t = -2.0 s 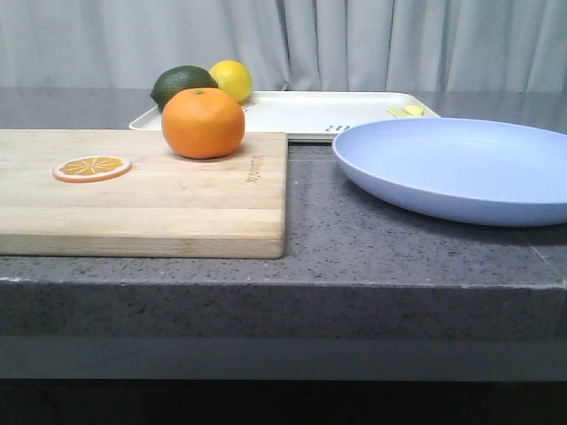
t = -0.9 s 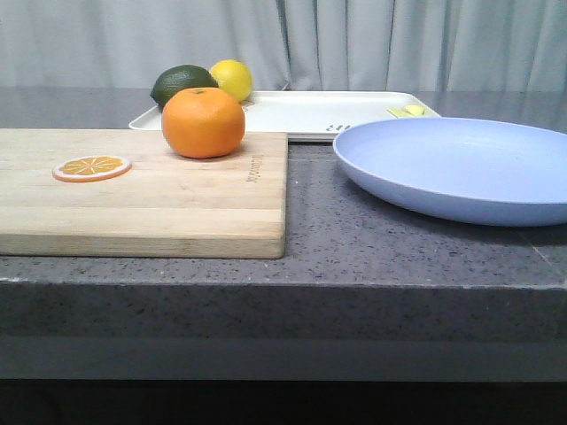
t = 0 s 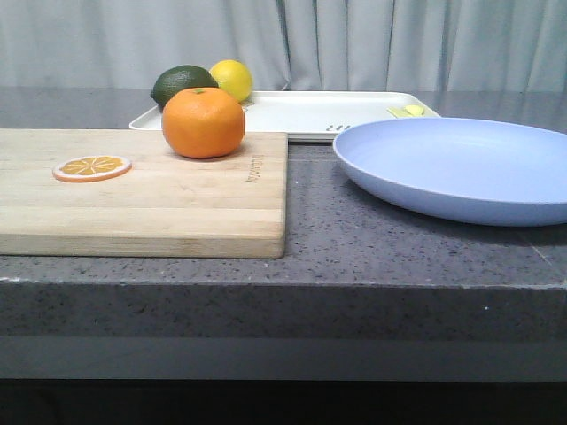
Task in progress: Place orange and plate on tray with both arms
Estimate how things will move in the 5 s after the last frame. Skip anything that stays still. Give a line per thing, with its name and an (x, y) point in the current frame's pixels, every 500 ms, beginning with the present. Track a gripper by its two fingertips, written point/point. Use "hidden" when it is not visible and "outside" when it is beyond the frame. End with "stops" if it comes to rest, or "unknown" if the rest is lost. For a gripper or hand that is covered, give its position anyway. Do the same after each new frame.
whole orange: (203, 123) (203, 123) (203, 123) (205, 122) (206, 121) (208, 120) (339, 119) (447, 122) (449, 142) stops
left black gripper: outside outside (75, 22)/(5, 3) (134, 62)/(61, 42) (194, 101)/(118, 81) (254, 141)/(175, 120) (388, 142)/(304, 119) (500, 148)/(410, 122) (515, 140)/(411, 114) (547, 24)/(422, 20) outside

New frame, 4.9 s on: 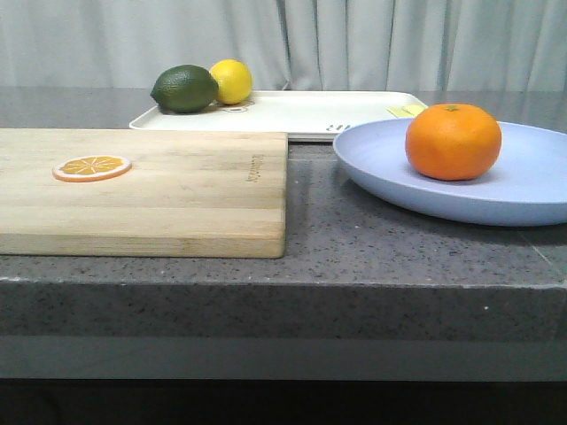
whole orange: (454, 142) (454, 142) (454, 142) (454, 142) (454, 142) (454, 142) (434, 133) (434, 136) (385, 92) (335, 48) (300, 45)
light blue plate: (470, 170) (470, 170) (470, 170) (470, 170) (470, 170) (470, 170) (455, 160) (456, 163) (404, 116) (351, 68) (314, 62)
right black gripper: outside outside outside outside outside (544, 147)/(565, 205) (565, 163)/(565, 200) (565, 165)/(565, 203) (501, 120)/(501, 150) (436, 74)/(436, 98) (387, 67)/(389, 84)

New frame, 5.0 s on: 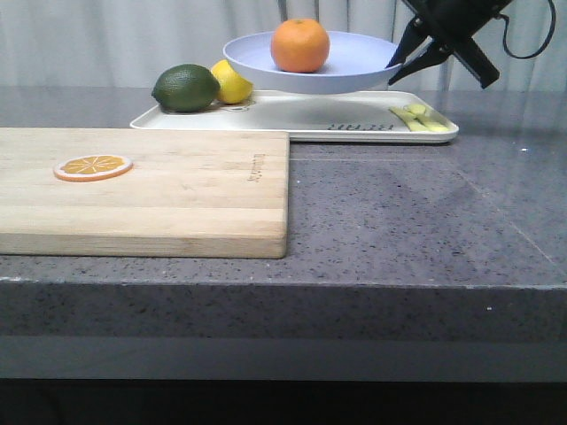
whole orange: (300, 46) (302, 69) (302, 84) (298, 87) (295, 91) stops
light blue plate: (314, 63) (316, 85) (318, 99) (318, 102) (319, 106) stops
right black gripper: (386, 67)/(389, 84) (389, 86)/(392, 101) (390, 97)/(394, 112) outside outside outside outside outside outside outside outside

